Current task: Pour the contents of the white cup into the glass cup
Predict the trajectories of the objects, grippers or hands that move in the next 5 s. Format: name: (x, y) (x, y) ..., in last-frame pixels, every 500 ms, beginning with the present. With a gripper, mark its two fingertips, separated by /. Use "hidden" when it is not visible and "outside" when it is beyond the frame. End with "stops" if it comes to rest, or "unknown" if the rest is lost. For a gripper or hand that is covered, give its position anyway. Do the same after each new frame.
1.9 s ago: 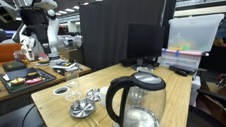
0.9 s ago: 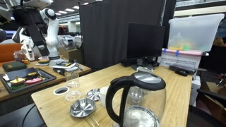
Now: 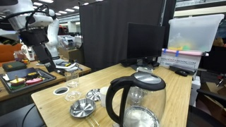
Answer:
gripper: (53, 70)/(54, 68) (60, 70)/(61, 66) (72, 89)/(74, 82) (78, 94)/(79, 87) (80, 94)/(81, 87) (86, 97)/(87, 89) (93, 99)/(93, 92) (95, 101)/(95, 95) (96, 102)/(96, 100) (95, 102)/(95, 101) (94, 99)/(93, 99)

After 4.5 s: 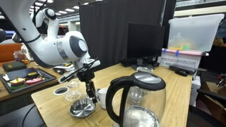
white cup: (105, 98) (103, 93) (94, 84) (85, 75) (83, 74) (79, 71) (76, 68) (75, 66) (78, 66) (77, 67) (74, 69)
gripper: (95, 102)/(95, 101) (93, 98)/(93, 98) (89, 80)/(88, 79) (78, 81)/(77, 81) (76, 80)/(75, 80) (75, 78)/(74, 78) (70, 73)/(69, 74) (72, 68)/(71, 69) (76, 67)/(75, 68) (76, 67)/(75, 68) (71, 70)/(70, 71)

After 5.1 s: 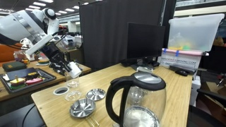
white cup: (73, 70) (74, 66) (76, 66) (76, 66) (75, 67) (74, 67) (75, 65) (77, 65) (79, 64) stops
gripper: (71, 70)/(70, 71) (72, 64)/(71, 65) (76, 62)/(75, 63) (76, 61)/(76, 62) (75, 62)/(74, 63) (74, 62)/(73, 63) (74, 61)/(74, 62) (76, 61)/(76, 62) (78, 59)/(77, 60) stops

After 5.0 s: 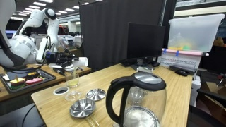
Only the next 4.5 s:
white cup: (80, 62) (81, 65) (81, 69) (80, 74) (79, 80) (77, 80) (77, 80) (78, 83) (78, 81) (79, 83)
gripper: (78, 58)/(78, 59) (80, 61)/(79, 63) (78, 69)/(77, 70) (77, 74)/(76, 76) (73, 83)/(72, 84) (70, 84)/(69, 84) (71, 84)/(70, 84) (70, 89)/(70, 89) (71, 88)/(70, 87) (72, 87)/(69, 86)

